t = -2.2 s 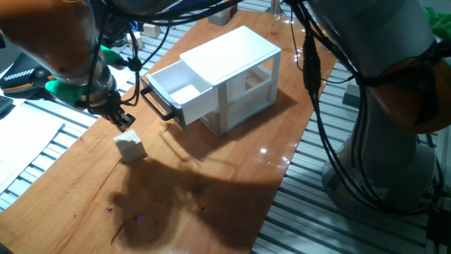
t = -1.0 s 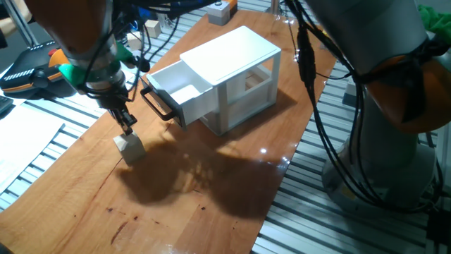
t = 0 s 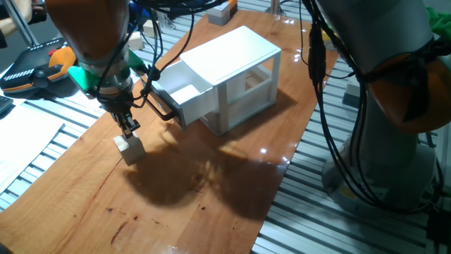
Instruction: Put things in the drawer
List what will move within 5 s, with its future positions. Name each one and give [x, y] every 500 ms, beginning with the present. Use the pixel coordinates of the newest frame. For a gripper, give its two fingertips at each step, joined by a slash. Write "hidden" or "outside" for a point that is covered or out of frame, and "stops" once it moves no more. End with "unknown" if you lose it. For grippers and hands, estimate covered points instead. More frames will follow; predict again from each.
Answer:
gripper: [126, 132]/[126, 132] [122, 129]/[128, 136] [118, 126]/[131, 142] [118, 125]/[133, 144] [119, 125]/[135, 145] [121, 126]/[138, 145] [120, 127]/[138, 145] [120, 128]/[138, 144] [119, 127]/[138, 145] [120, 128]/[136, 147] [120, 128]/[135, 148]

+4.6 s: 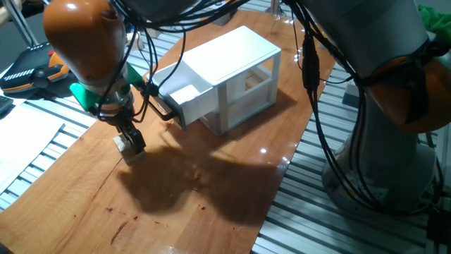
wooden cube: [130, 147] [130, 147] [130, 147] [130, 147] [130, 147] [130, 147] [130, 147] [130, 145] [135, 140] stops
gripper: [120, 128]/[136, 148] [121, 128]/[135, 148] [120, 129]/[135, 149] [120, 130]/[135, 149] [122, 131]/[134, 147] [122, 132]/[133, 146] [123, 133]/[133, 145] [124, 131]/[135, 142] [126, 126]/[140, 136] [127, 125]/[144, 134] [127, 125]/[145, 133]

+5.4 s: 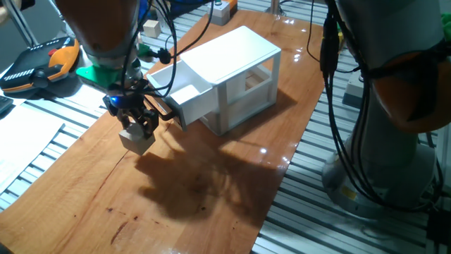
wooden cube: [137, 139] [138, 138] [137, 138] [135, 136] [133, 124] [134, 109] [138, 102] [143, 98] [147, 95] [153, 92] [157, 90]
gripper: [127, 125]/[145, 133] [126, 126]/[146, 131] [126, 126]/[146, 131] [125, 124]/[144, 130] [121, 112]/[141, 117] [122, 95]/[144, 99] [125, 92]/[149, 93] [128, 90]/[153, 87] [131, 89]/[156, 84] [139, 85]/[163, 80] [142, 85]/[166, 78]

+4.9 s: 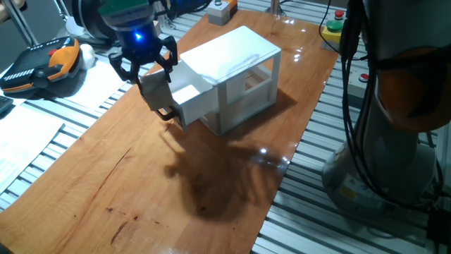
wooden cube: [156, 90] [159, 90] [157, 90] [158, 91] [158, 91] [159, 90] [167, 81] [175, 78] [180, 78] [182, 83] [183, 86]
gripper: [142, 85]/[166, 79] [143, 86]/[166, 77] [142, 88]/[164, 78] [142, 87]/[164, 79] [143, 88]/[163, 78] [145, 84]/[165, 73] [151, 76]/[170, 65] [162, 72]/[179, 61] [168, 77]/[185, 66] [168, 80]/[185, 70] [170, 83]/[186, 73]

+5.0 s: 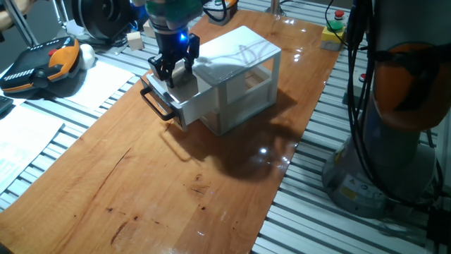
wooden cube: [183, 86] [183, 88] [183, 90] [184, 91] [185, 92] [184, 92] [183, 92] [180, 92] [177, 93] stops
gripper: [170, 83]/[186, 73] [169, 86]/[186, 76] [170, 88]/[187, 79] [171, 91]/[187, 81] [172, 92]/[188, 82] [171, 91]/[188, 82] [169, 91]/[186, 81] [168, 91]/[188, 80] [164, 88]/[189, 74] [165, 83]/[183, 72] [162, 76]/[168, 73]

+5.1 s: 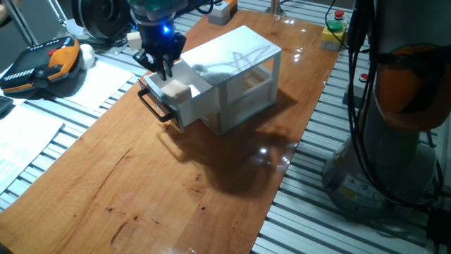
gripper: [161, 76]/[166, 74] [153, 80]/[153, 80] [144, 92]/[144, 92] [143, 96]/[143, 96] [142, 99]/[142, 99] [143, 101]/[144, 100] [138, 103]/[149, 98] [138, 104]/[149, 100] [139, 106]/[150, 101] [140, 107]/[150, 102] [143, 106]/[147, 104]

